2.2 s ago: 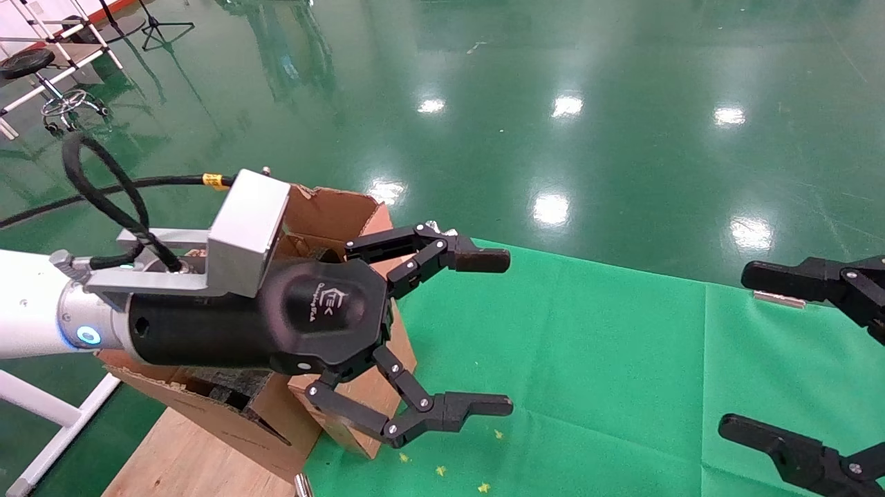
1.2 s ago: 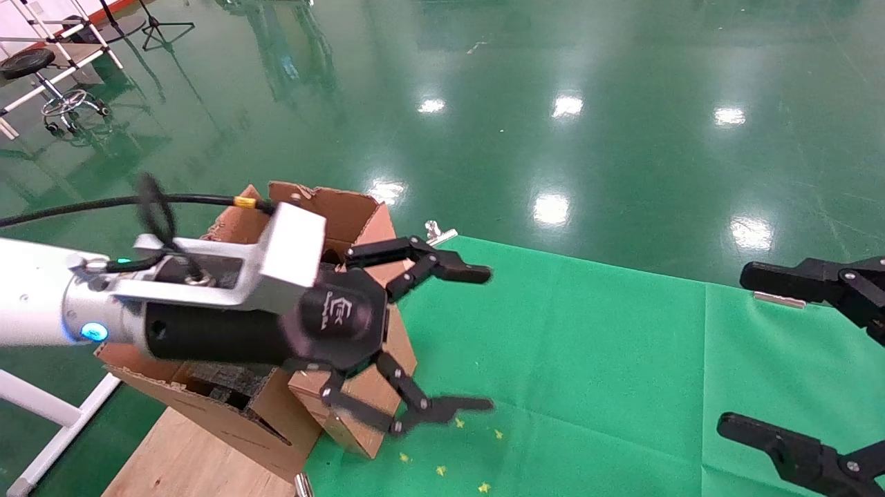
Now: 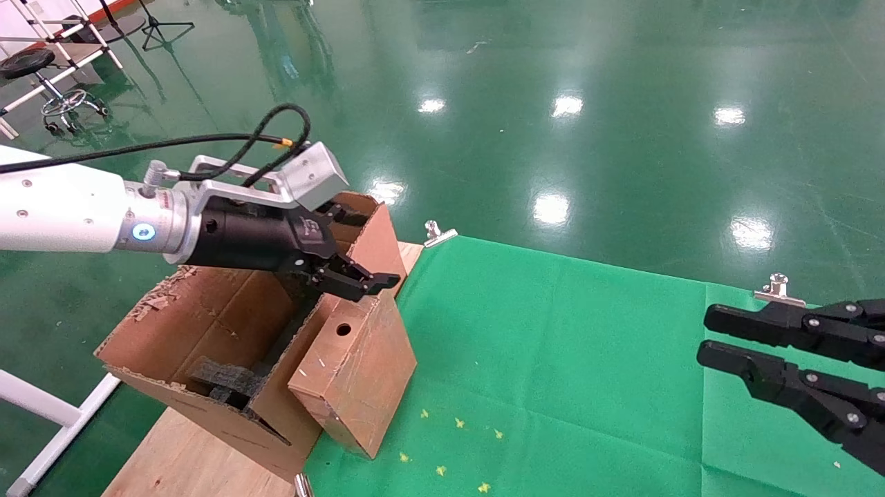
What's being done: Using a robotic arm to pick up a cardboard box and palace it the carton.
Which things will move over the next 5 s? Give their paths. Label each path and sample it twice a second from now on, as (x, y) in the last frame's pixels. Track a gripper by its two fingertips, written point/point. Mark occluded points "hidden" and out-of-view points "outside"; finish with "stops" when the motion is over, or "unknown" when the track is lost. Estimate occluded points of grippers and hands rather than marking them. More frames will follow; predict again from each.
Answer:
small brown cardboard box: (351, 367) (351, 367) (351, 367) (351, 367) (351, 367) (356, 356) (323, 236) (217, 201) (194, 257) (205, 282) (219, 300)
robot's left gripper: (398, 284)/(378, 231) (382, 301)/(355, 259) (379, 339)/(352, 300) (368, 352)/(344, 309) (369, 351)/(347, 310) (378, 339)/(361, 310) (352, 221)/(344, 207) (229, 145)/(221, 137) (210, 211)/(202, 205) (218, 233)/(209, 229) (227, 264)/(219, 259)
robot's right gripper: (842, 402)/(848, 354) (840, 381)/(841, 371) (840, 380)/(841, 372) (840, 379)/(841, 372) (840, 390)/(844, 363) (850, 424)/(860, 339) (873, 460)/outside (884, 473)/outside stops

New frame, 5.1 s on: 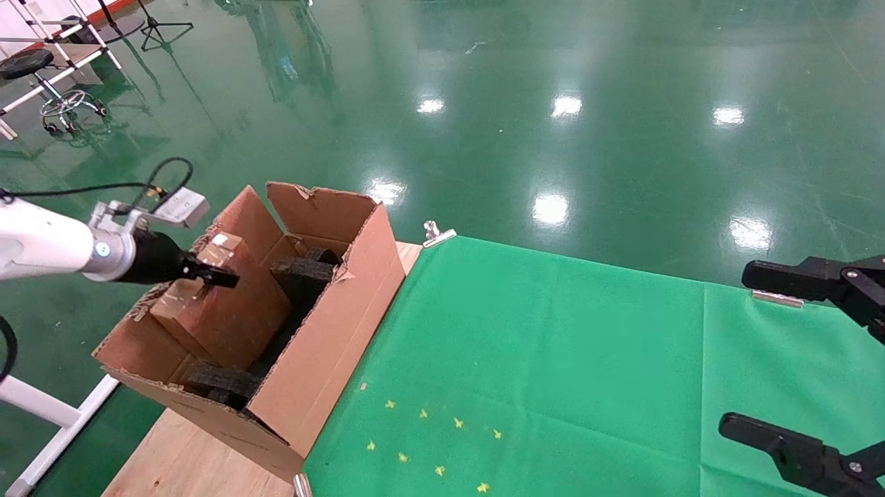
small brown cardboard box: (221, 304) (230, 320) (233, 322) (259, 343) (271, 353) (271, 353) (271, 353) (271, 353) hidden hidden hidden
robot's left gripper: (229, 271)/(221, 266) (239, 295)/(232, 291) (244, 299)/(234, 294) (248, 299)/(228, 287) (268, 244)/(238, 225) (276, 219)/(244, 193) (298, 214)/(267, 186) (356, 208)/(329, 173) (417, 227)/(395, 178) (475, 295)/(463, 216) (506, 412)/(509, 283)

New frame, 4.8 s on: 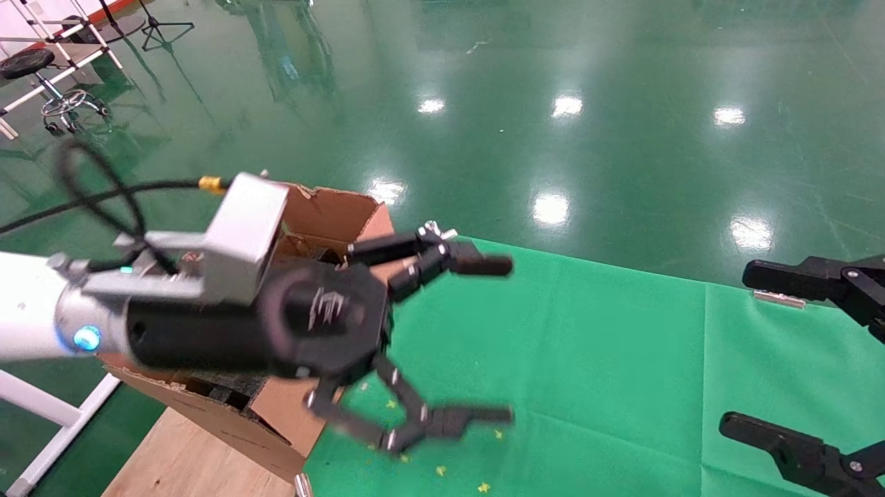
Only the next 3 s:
robot's left gripper: (500, 374)/(498, 262) (506, 413)/(509, 284) (504, 399)/(505, 275) stops

